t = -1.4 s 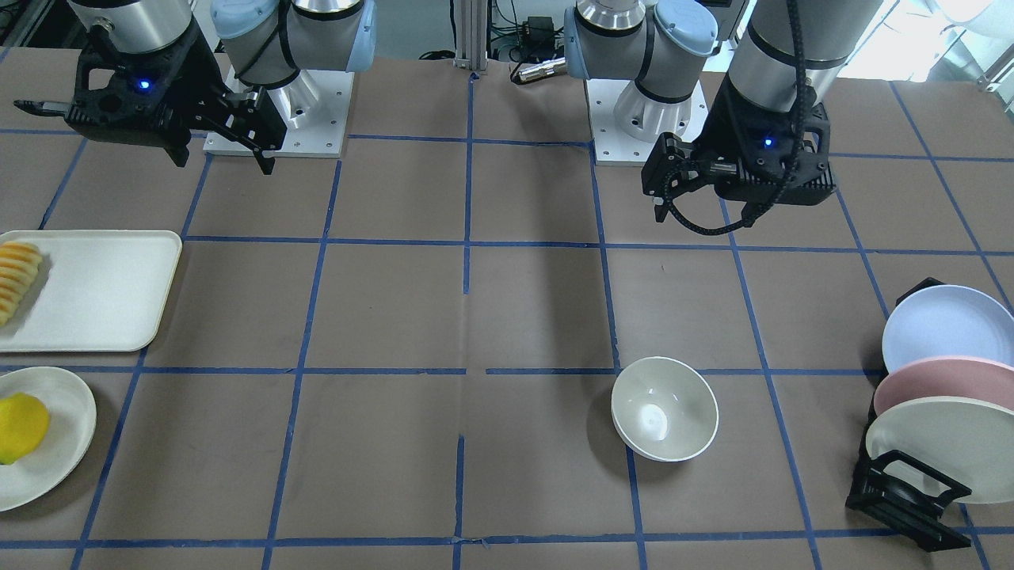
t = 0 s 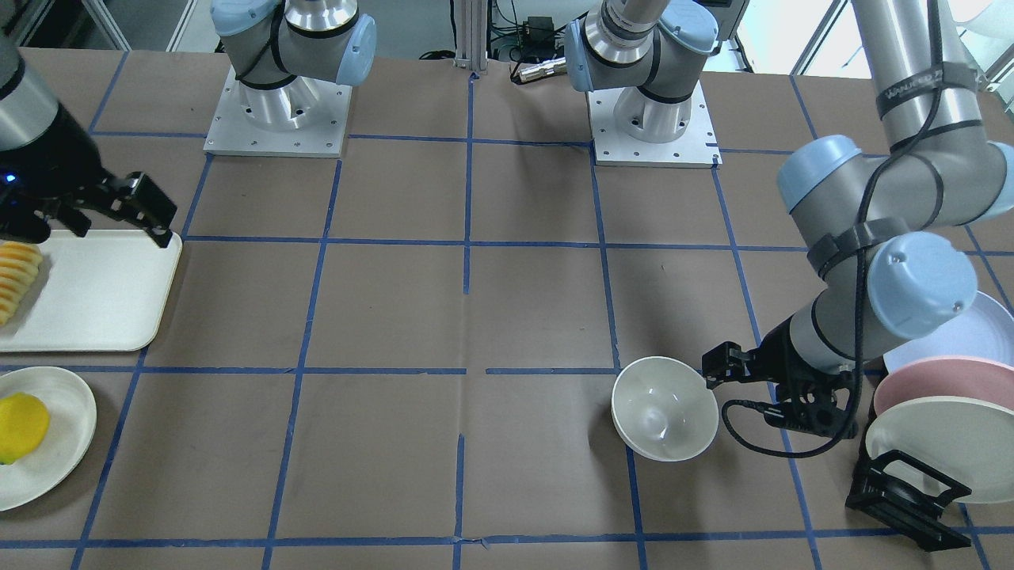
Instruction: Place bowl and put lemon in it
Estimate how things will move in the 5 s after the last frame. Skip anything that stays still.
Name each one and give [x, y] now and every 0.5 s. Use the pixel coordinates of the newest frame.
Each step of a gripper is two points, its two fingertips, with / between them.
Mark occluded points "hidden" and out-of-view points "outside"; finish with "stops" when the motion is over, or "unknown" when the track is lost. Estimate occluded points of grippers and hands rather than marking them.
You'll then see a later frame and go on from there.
white bowl: [664, 409] [663, 410] [662, 412] [655, 412] [633, 405] [575, 388] [491, 364] [483, 360] stops
yellow lemon: [17, 427] [17, 427] [17, 427] [17, 427] [17, 427] [18, 426] [19, 423] [64, 409] [112, 395] [173, 380] [292, 364]
robot's left gripper: [774, 393]/[711, 382] [743, 411]/[687, 411] [716, 420]/[675, 421] [696, 420]/[696, 420] [689, 413]/[689, 413] [625, 398]/[625, 398] [538, 379]/[538, 379] [520, 367]/[520, 367] [538, 383]/[500, 374] [623, 375]/[560, 367] [702, 301]/[627, 296]
robot's right gripper: [166, 241]/[90, 231] [81, 306]/[3, 304] [41, 372]/outside [25, 399]/outside [33, 415]/outside [47, 419]/outside [44, 419]/[0, 426] [35, 404]/outside [85, 383]/[38, 384] [196, 375]/[150, 370] [321, 362]/[278, 353]

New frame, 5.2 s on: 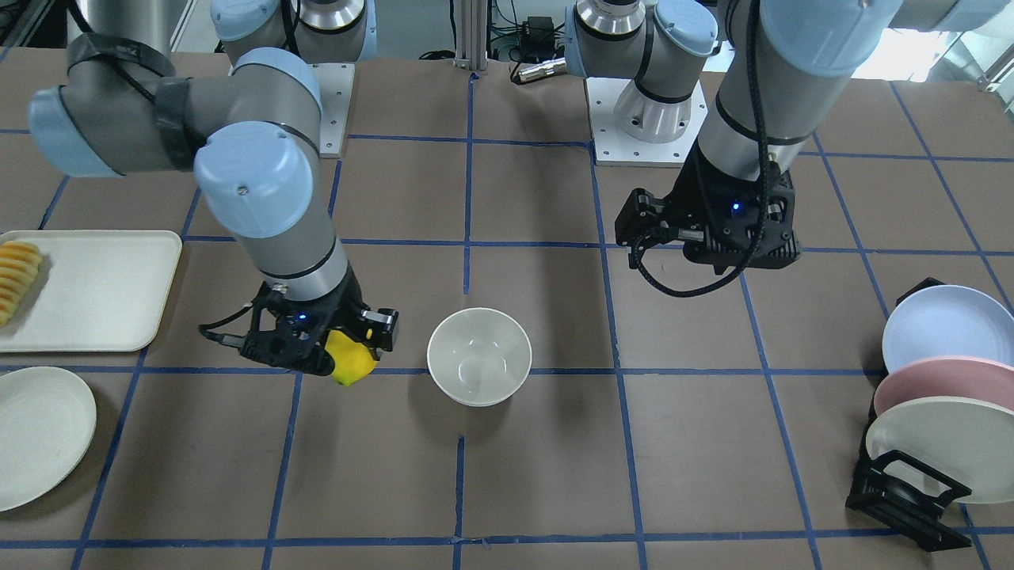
yellow lemon: [350, 356] [415, 360] [475, 363] stops
robot's left gripper: [712, 270]/[635, 265] [722, 256]/[648, 254] [726, 256]/[652, 254] [729, 259]/[656, 258] [730, 256]/[655, 254] [734, 241]/[658, 239] [732, 223]/[656, 220] [732, 232]/[657, 230] stops
robot's right gripper: [374, 351]/[331, 342] [452, 334]/[410, 329] [494, 352]/[454, 350] [496, 358]/[458, 358] [499, 358]/[450, 359] [491, 349]/[430, 348] [396, 277]/[325, 271] [303, 220]/[231, 210] [284, 190]/[209, 181] [281, 182]/[206, 173] [282, 180]/[207, 171]

